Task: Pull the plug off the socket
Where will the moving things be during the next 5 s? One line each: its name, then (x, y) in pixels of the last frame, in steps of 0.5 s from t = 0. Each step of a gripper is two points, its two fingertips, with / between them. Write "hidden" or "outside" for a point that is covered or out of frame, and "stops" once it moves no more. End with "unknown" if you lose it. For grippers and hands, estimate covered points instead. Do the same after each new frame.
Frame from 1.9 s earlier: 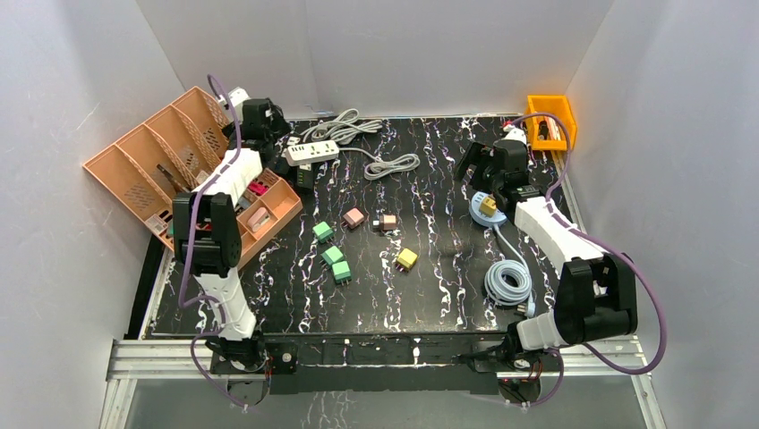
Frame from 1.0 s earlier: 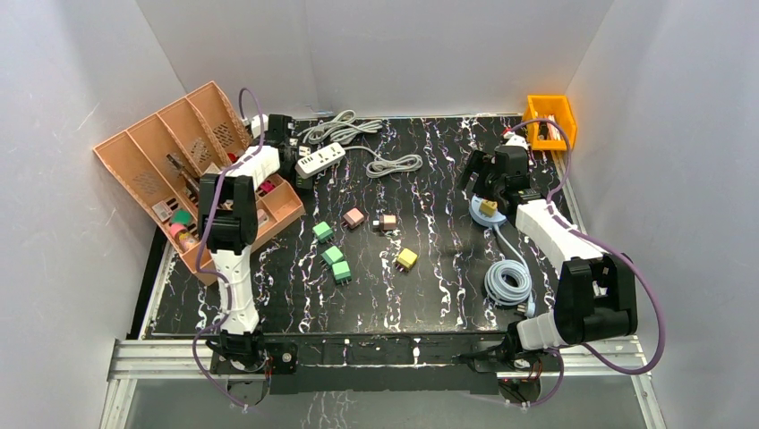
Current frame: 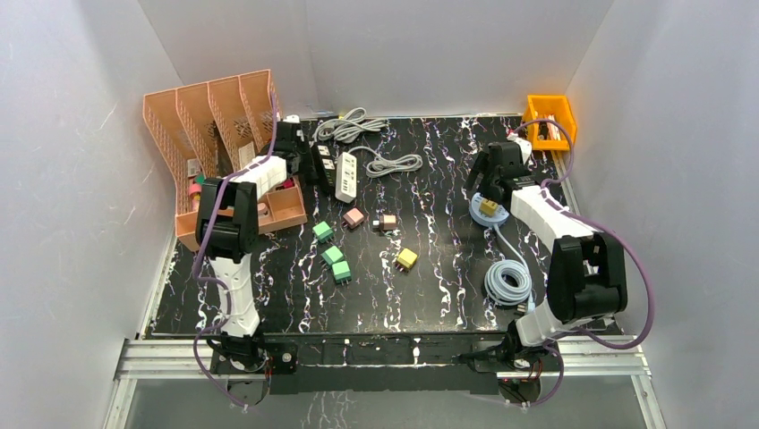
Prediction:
round blue socket: (489, 210) (489, 210) (489, 211) (477, 204) (445, 191) (439, 189) (440, 186) (426, 187) (420, 174) stops
coiled blue cable: (508, 282) (508, 282) (508, 282) (507, 279) (500, 267) (497, 264) (496, 263) (487, 253) (475, 243) stops
yellow plug: (489, 207) (488, 208) (488, 210) hidden hidden hidden (447, 186) (435, 187) (433, 233) hidden (438, 280)
pink plug: hidden hidden hidden hidden (454, 174) (448, 172) (451, 171) (440, 172) (433, 158) stops
robot's left gripper: (299, 167)/(309, 166) (289, 164)/(316, 161) (286, 140)/(314, 135) (338, 157)/(362, 156) (386, 170)/(405, 167) (420, 187)/(439, 187) (437, 174)/(441, 174) (417, 177)/(423, 177) (414, 162)/(419, 161) stops
robot's right gripper: (472, 184)/(501, 197) (480, 193)/(509, 205) (477, 206)/(503, 214) (467, 204)/(481, 208) (448, 196)/(462, 197) (439, 195)/(452, 195) (443, 192)/(457, 191) (427, 188)/(439, 184) (427, 251)/(440, 249) (417, 266)/(441, 262) (425, 165)/(456, 162)

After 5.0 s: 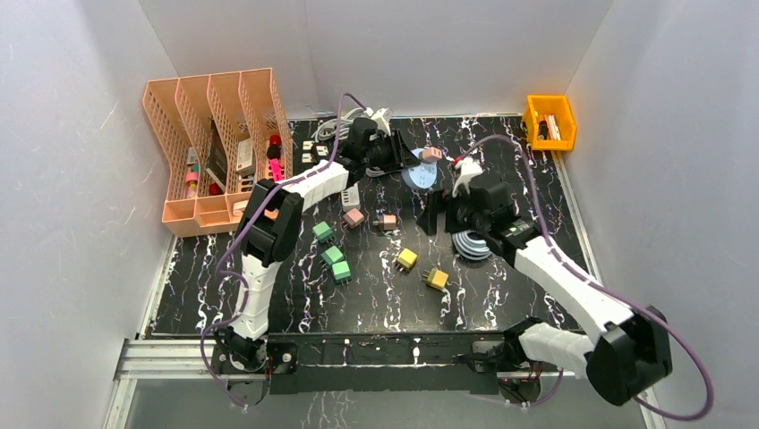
round blue socket: (420, 171) (419, 177) (419, 179) (424, 171) (435, 155) (417, 156) (393, 140) (386, 135) stops
coiled blue cable: (473, 242) (476, 239) (476, 239) (475, 238) (475, 235) (469, 221) (453, 194) (446, 182) stops
pink plug: (432, 155) (430, 163) (431, 166) (435, 158) (444, 142) (451, 118) hidden (384, 212) stops
robot's left gripper: (414, 162)/(419, 161) (414, 174)/(419, 173) (414, 173)/(420, 172) (414, 173)/(419, 172) (426, 149)/(431, 148) (400, 162)/(405, 161) (410, 137)/(415, 135) (372, 129)/(382, 122) (340, 127)/(361, 117) (335, 124)/(359, 118) (328, 148)/(353, 144)
robot's right gripper: (417, 220)/(446, 214) (428, 151)/(455, 157) (419, 155)/(442, 163) (423, 162)/(434, 165) (438, 137)/(451, 139) (451, 99)/(465, 99) (428, 177)/(440, 177) (392, 227)/(404, 224) (376, 220)/(388, 217) (383, 211)/(394, 208) (379, 215)/(402, 206)

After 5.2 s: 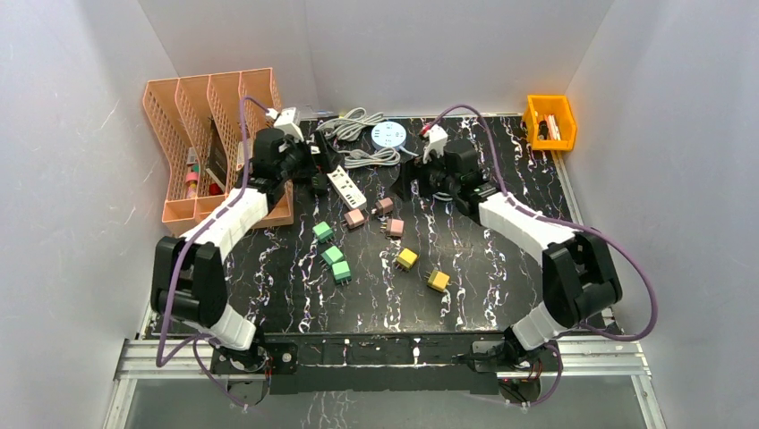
pink plug: (384, 206) (384, 206) (384, 206) (384, 206) (384, 206) (383, 207) (380, 212) (377, 224) stops
robot's left gripper: (314, 158)/(340, 156) (293, 179)/(315, 173) (298, 177)/(319, 170) (300, 176)/(320, 169) (301, 178)/(320, 171) (301, 181)/(320, 174) (301, 183)/(320, 177) (300, 188)/(320, 182) stops
robot's right gripper: (391, 187)/(416, 176) (395, 203)/(420, 193) (383, 211)/(402, 204) (376, 203)/(392, 196) (377, 205)/(390, 199) (371, 185)/(384, 180) (370, 219)/(384, 216) (363, 217)/(389, 211) (378, 219)/(394, 201) (383, 231)/(382, 204) (383, 240)/(377, 218)

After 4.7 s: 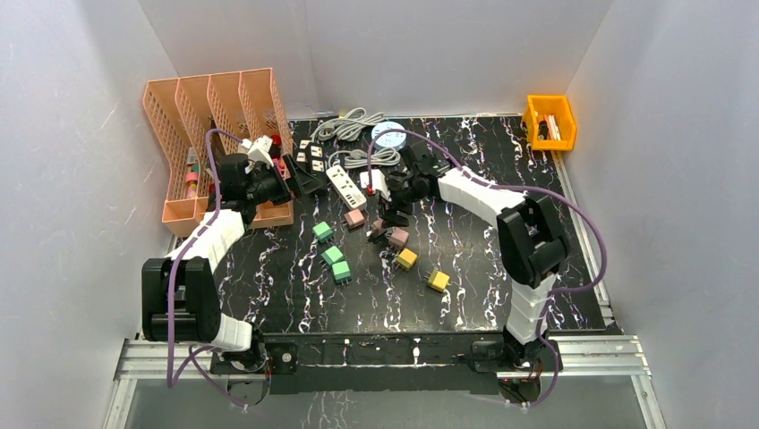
robot's right gripper: (381, 228)/(378, 205) (383, 240)/(377, 218) (380, 238)/(376, 222) (369, 226)/(367, 220) (375, 225)/(375, 221) (373, 219)/(380, 204) (387, 190)/(408, 172) (397, 241)/(414, 226) (396, 244)/(408, 231) (386, 233)/(396, 222) (399, 220)/(419, 207)

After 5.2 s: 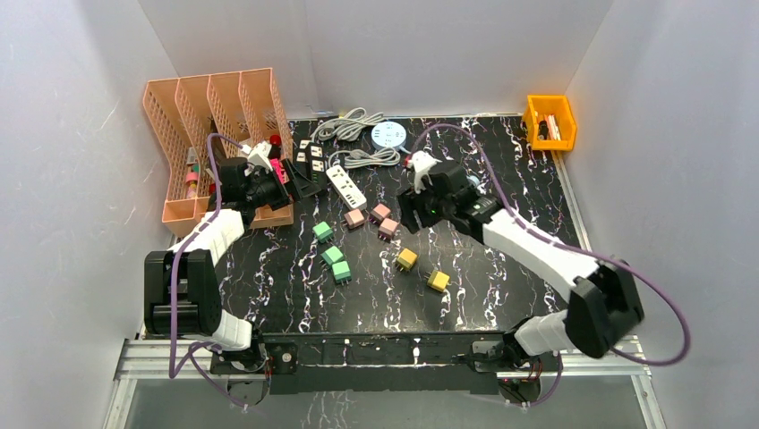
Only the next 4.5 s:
yellow plug: (438, 280) (438, 280) (438, 280) (437, 280) (435, 281) (433, 281) (429, 281) (426, 281) (424, 279) (411, 267)
robot's right gripper: (401, 221)/(422, 208) (436, 252)/(468, 263) (433, 264)/(456, 276) (431, 269)/(452, 278) (432, 270)/(447, 276) (423, 266)/(431, 267) (405, 256)/(423, 254) (409, 265)/(433, 259) (413, 282)/(433, 277) (406, 275)/(422, 269)

